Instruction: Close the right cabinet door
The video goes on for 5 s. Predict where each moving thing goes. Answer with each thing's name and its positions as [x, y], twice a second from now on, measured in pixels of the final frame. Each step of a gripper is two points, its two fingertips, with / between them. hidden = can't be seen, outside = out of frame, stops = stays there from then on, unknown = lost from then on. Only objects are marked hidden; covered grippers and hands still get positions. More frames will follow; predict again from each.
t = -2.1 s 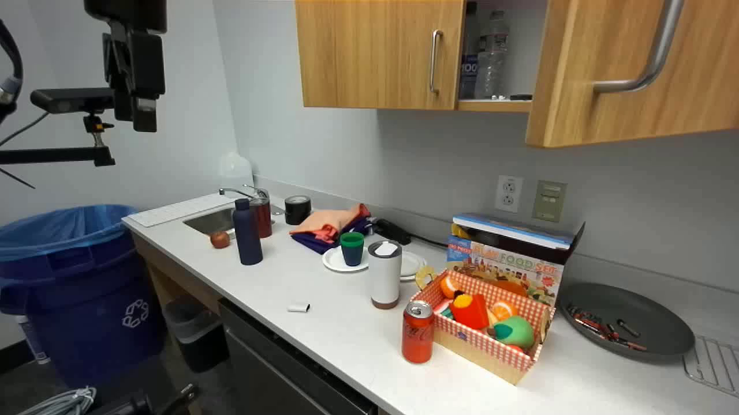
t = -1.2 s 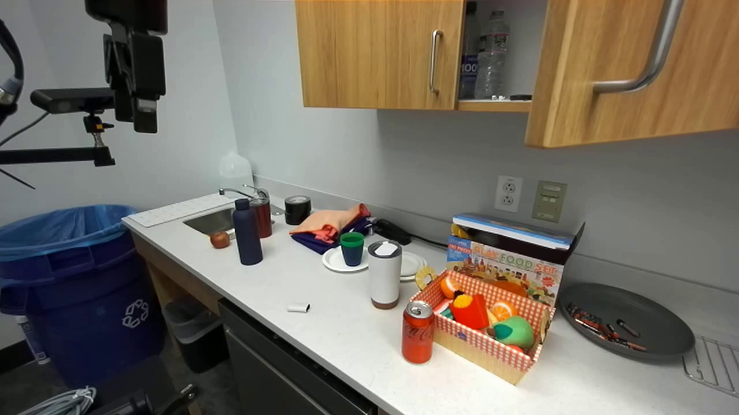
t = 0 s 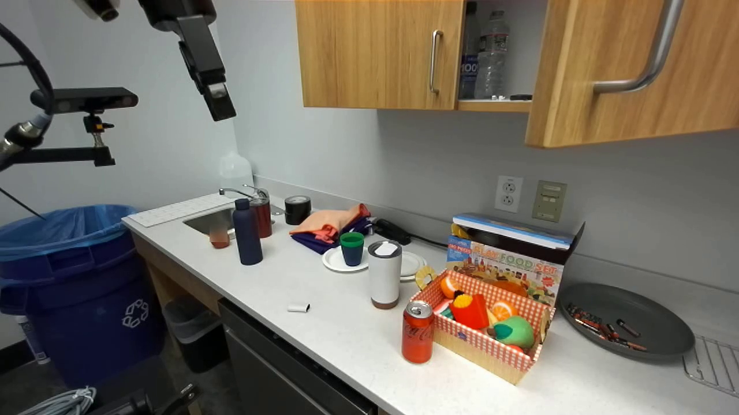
wooden cabinet door with metal handle: [637, 69] [637, 69] [637, 69] [637, 69] [637, 69] [637, 69] [637, 69] [637, 69] [636, 69] [625, 67] [598, 63]
gripper: [229, 116]/[223, 119] [223, 120]/[233, 122] [220, 107]/[236, 111] [217, 55]/[257, 75] outside outside outside outside outside outside outside

